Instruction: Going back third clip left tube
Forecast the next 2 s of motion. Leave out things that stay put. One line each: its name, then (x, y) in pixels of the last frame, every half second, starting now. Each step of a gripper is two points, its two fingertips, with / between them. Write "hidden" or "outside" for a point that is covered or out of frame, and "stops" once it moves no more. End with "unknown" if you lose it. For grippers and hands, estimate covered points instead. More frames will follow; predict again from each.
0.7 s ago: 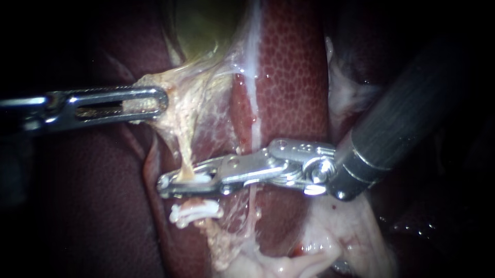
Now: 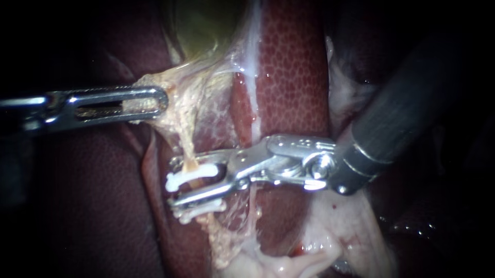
white surgical clip: (192, 175) (189, 175) (201, 174) (214, 172) (222, 171)
pale duct with green gallbladder: (199, 80) (198, 81) (205, 80) (212, 80) (216, 80)
pair of white clips: (201, 209) (200, 208) (209, 208) (218, 207) (224, 207)
left gripper: (168, 100)/(162, 107) (166, 100)/(161, 107) (185, 101)/(180, 108) (204, 103)/(198, 110) (215, 103)/(210, 110)
right gripper: (170, 163)/(172, 206) (213, 147)/(214, 186) (247, 139)/(251, 182) (282, 131)/(287, 177) (302, 126)/(309, 175)

